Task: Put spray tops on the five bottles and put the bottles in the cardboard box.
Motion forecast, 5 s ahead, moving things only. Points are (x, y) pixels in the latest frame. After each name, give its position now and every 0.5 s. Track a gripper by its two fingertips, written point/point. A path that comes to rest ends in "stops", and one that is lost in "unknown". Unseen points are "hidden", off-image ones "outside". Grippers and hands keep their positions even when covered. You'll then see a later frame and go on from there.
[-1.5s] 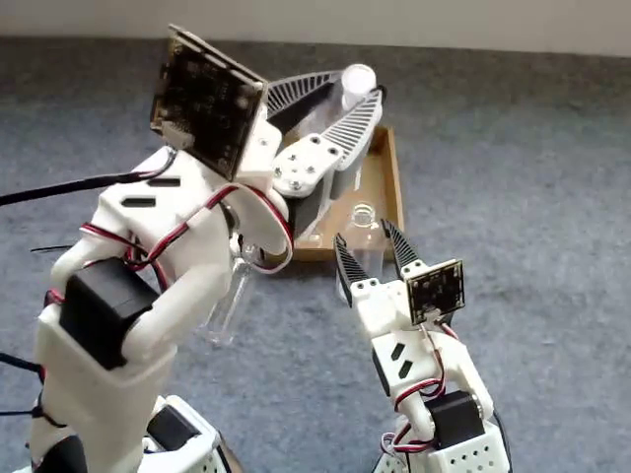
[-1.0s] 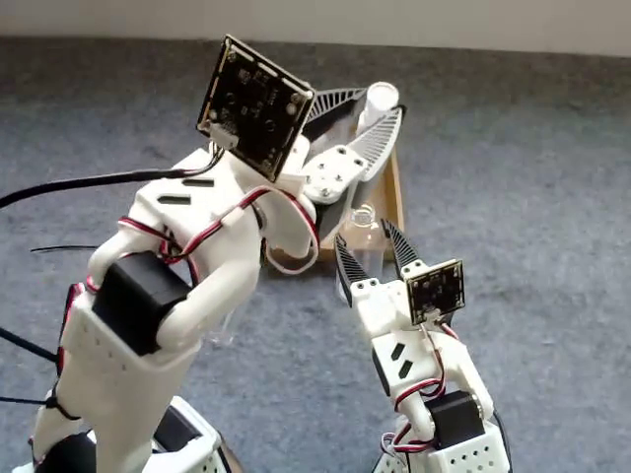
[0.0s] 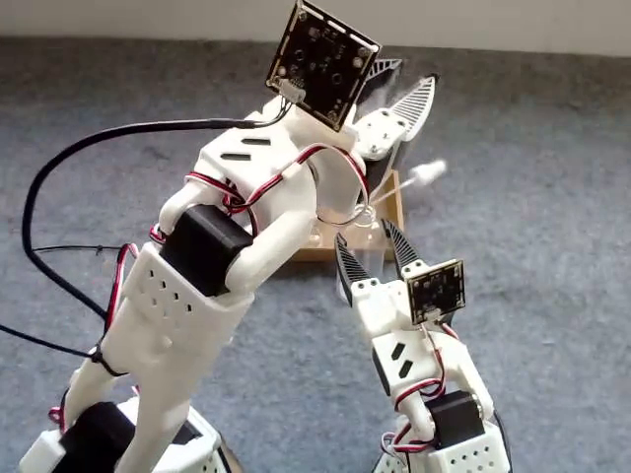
white spray top with tube: (412, 181) (413, 201) (414, 222) (414, 234) stops
white spray top with tube: hidden hidden hidden (221, 255) (221, 264) (222, 277) (221, 279) (219, 282) hidden hidden (386, 67)
clear plastic bottle: (361, 253) (380, 255) (400, 257) (412, 258) (413, 258) (413, 258) (413, 258) (413, 258) (403, 257) (370, 253) (343, 247)
clear plastic bottle: (229, 296) (229, 296) (229, 296) (229, 296) (229, 300) (230, 308) stops
left gripper: (403, 62)/(436, 76) (323, 122)/(350, 130) (242, 183)/(265, 185) (201, 227)/(223, 225) (215, 243)/(239, 241) (215, 246)/(239, 250) (217, 248)/(237, 258) (224, 256)/(241, 265) (206, 184)/(228, 193) (249, 72)/(286, 88) (379, 40)/(423, 64)
right gripper: (338, 234)/(385, 220) (357, 238)/(404, 226) (375, 242)/(423, 233) (387, 245)/(435, 236) (388, 245)/(436, 236) (388, 245)/(436, 236) (388, 245)/(436, 236) (388, 245)/(436, 236) (377, 243)/(425, 232) (345, 235)/(393, 219) (321, 230)/(370, 210)

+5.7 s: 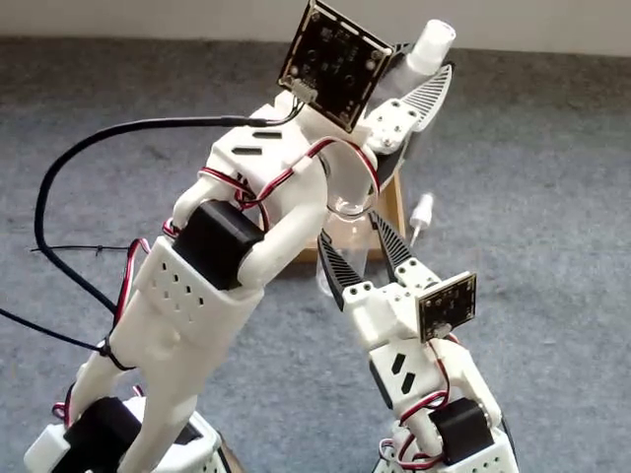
white spray top with tube: (420, 67) (404, 76) (398, 52) (398, 52) (390, 99) (383, 145) (375, 191) (376, 192) (373, 197) (372, 184) (375, 145)
clear plastic bottle: (343, 247) (343, 247) (343, 247) (343, 247) (350, 245) (357, 243) (364, 240) (364, 240) (371, 241) (375, 226) (376, 186)
left gripper: (415, 45)/(452, 65) (398, 55)/(432, 74) (395, 27)/(431, 46) (395, 27)/(431, 46) (385, 74)/(421, 94) (375, 121)/(411, 142) (365, 168)/(401, 190) (339, 124)/(397, 154) (314, 112)/(370, 132) (279, 122)/(329, 134) (231, 164)/(268, 172)
right gripper: (321, 230)/(371, 211) (321, 230)/(370, 210) (321, 230)/(370, 210) (321, 230)/(370, 210) (330, 228)/(380, 207) (339, 226)/(389, 203) (347, 225)/(399, 200) (346, 225)/(396, 198) (345, 221)/(397, 198) (347, 202)/(397, 184) (351, 161)/(397, 149)

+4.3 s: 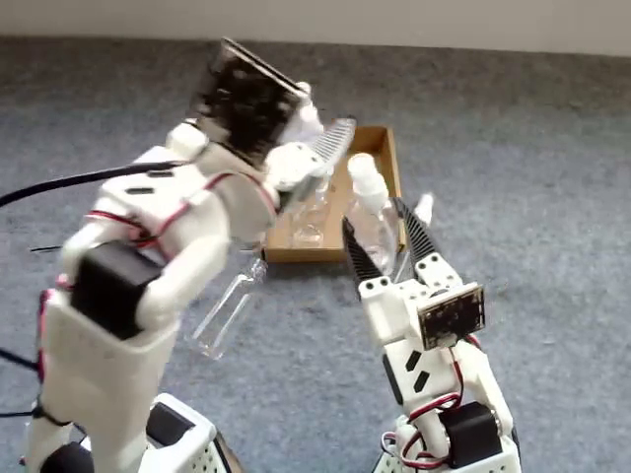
white spray top with tube: (371, 200) (374, 161) (377, 122) (380, 90) (380, 89) (383, 94) (386, 99) (388, 105) (388, 113) (388, 121) (384, 125)
clear plastic bottle: (375, 241) (376, 202) (377, 163) (378, 130) (378, 129) (380, 134) (382, 138) (380, 144) (363, 154) (346, 164) (339, 170)
left gripper: (299, 105)/(353, 119) (250, 147)/(292, 157) (202, 189)/(231, 195) (164, 222)/(182, 226) stops
right gripper: (345, 219)/(397, 198) (350, 178)/(397, 163) (354, 136)/(397, 128) (358, 102)/(397, 99) (358, 100)/(398, 96) (360, 104)/(402, 101) (362, 109)/(405, 105) (365, 111)/(410, 106) (368, 99)/(419, 94) (372, 87)/(427, 82) (409, 69)/(463, 70)

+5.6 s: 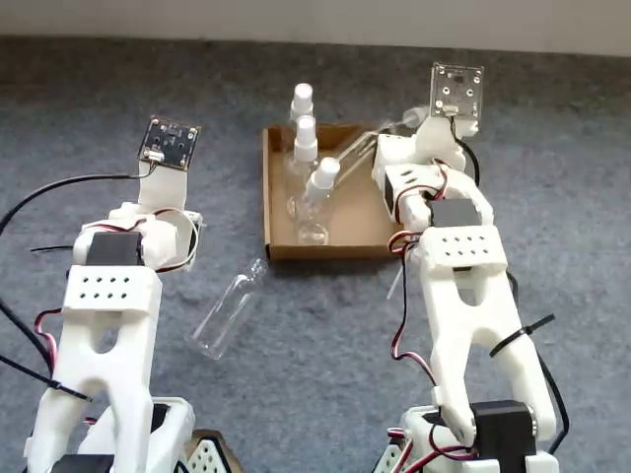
clear plastic bottle: (227, 310) (227, 310) (227, 310) (227, 310) (227, 310) hidden hidden hidden hidden hidden (542, 237)
left gripper: (165, 223)/(183, 227) (165, 223)/(183, 227) (165, 223)/(183, 227) (49, 232)/(71, 230) (36, 241)/(56, 240) (36, 242)/(56, 241) (67, 240)/(88, 240) (99, 237)/(120, 238) (123, 239)/(143, 240) (134, 248)/(154, 249) (145, 256)/(165, 258)
right gripper: (396, 150)/(441, 148) (384, 186)/(431, 181) (373, 222)/(421, 215) (230, 314)/(271, 299) (201, 311)/(247, 306) (209, 305)/(236, 300) (327, 279)/(357, 279) (444, 252)/(479, 258) (489, 220)/(526, 231) (424, 179)/(462, 196) (359, 138)/(397, 161)

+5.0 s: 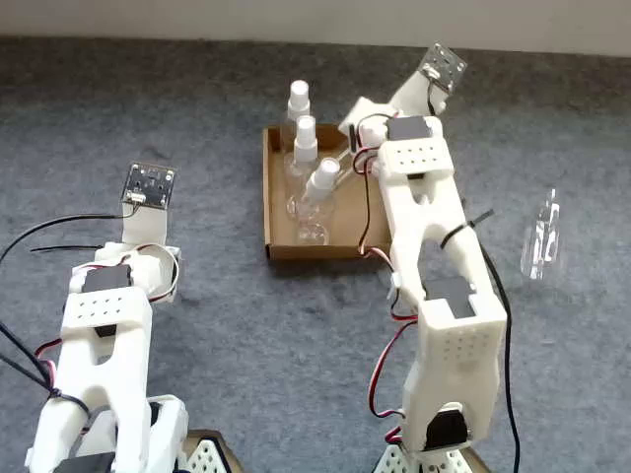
white spray top with tube: (395, 129) hidden hidden hidden hidden hidden hidden hidden (527, 174) (527, 174) hidden
clear plastic bottle: (338, 170) (338, 171) (338, 171) (337, 171) (411, 154) (472, 150) (488, 195) (502, 233) (505, 232) (508, 223) (489, 229)
left gripper: (145, 256)/(165, 258) (145, 256)/(165, 258) (145, 256)/(165, 258) (145, 256)/(165, 258) (145, 256)/(165, 258) (145, 256)/(165, 258) (147, 254)/(166, 257) (156, 243)/(178, 247) (181, 203)/(209, 210) (241, 185)/(266, 197) (183, 169)/(210, 178)
right gripper: (359, 138)/(397, 161) (356, 142)/(389, 164) (352, 146)/(381, 168) (349, 151)/(373, 171) (412, 138)/(436, 159) (463, 139)/(489, 159) (469, 195)/(503, 208) (476, 239)/(517, 247) (481, 231)/(521, 239) (485, 218)/(524, 225) (464, 220)/(503, 223)

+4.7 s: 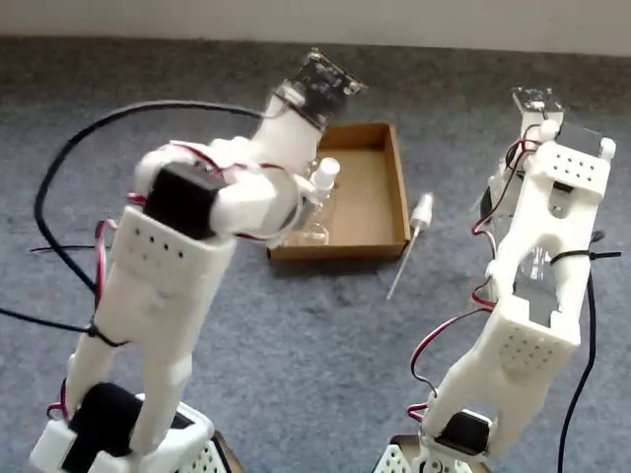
white spray top with tube: (414, 234) (414, 234) (414, 234) (414, 234) (414, 234) (415, 233) (418, 232) (420, 230) (344, 284) (282, 325) (277, 329)
clear plastic bottle: (511, 219) (474, 236) (363, 338) (371, 342) (380, 346) (385, 348) stops
left gripper: (276, 182)/(299, 197) (120, 161)/(151, 166) (57, 163)/(88, 163) (60, 165)/(91, 165) (63, 166)/(94, 167) (64, 168)/(94, 169) (61, 170)/(91, 171) (58, 173)/(87, 174) (57, 173)/(86, 174) (65, 183)/(93, 184) (73, 194)/(101, 195)
right gripper: (488, 214)/(527, 220) (449, 224)/(487, 225) (342, 347)/(375, 330) (370, 293)/(406, 285) (398, 239)/(437, 241) (416, 205)/(454, 212) (419, 202)/(450, 207) (421, 198)/(445, 203) (321, 246)/(341, 242) (250, 303)/(269, 291) (292, 328)/(316, 313)

